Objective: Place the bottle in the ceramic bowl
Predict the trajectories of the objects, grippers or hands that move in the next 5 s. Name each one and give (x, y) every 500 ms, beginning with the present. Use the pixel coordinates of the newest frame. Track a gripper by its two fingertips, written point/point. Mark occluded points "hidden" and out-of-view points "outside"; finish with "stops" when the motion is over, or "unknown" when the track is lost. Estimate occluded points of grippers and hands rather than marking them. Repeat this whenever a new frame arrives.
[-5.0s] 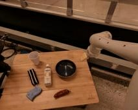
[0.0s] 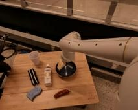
robot's right gripper: (60, 69)/(72, 61) (57, 70)/(70, 61) (53, 73)/(65, 64) (49, 76)/(62, 66) (46, 78)/(59, 68) (45, 80)/(57, 69) (44, 82)/(56, 71) (43, 84)/(55, 73) (42, 85)/(54, 74) (41, 85)/(53, 75) (41, 86)/(53, 76)

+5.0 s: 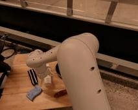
small plastic bottle with white cap: (48, 76) (47, 75) (45, 75) (44, 74) (43, 74) (42, 73) (40, 72) (39, 72) (38, 71) (36, 71) (35, 70)
robot's right gripper: (41, 86)/(53, 76) (39, 84)/(51, 74) (38, 83)/(50, 73) (38, 84)/(50, 74) (38, 85)/(50, 75) (40, 85)/(49, 78) (43, 83)/(46, 81) (42, 81)/(44, 80) (41, 79)/(43, 78) (40, 76)/(41, 75) (36, 76)/(38, 74)

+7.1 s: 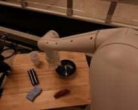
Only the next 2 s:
small plastic bottle with white cap: (53, 61) (53, 64) (53, 65) (59, 61) (64, 58)
robot's right gripper: (53, 67)/(55, 66) (53, 69)/(57, 68) (51, 70)/(59, 68) (54, 69)/(58, 67) (64, 64)/(65, 63)

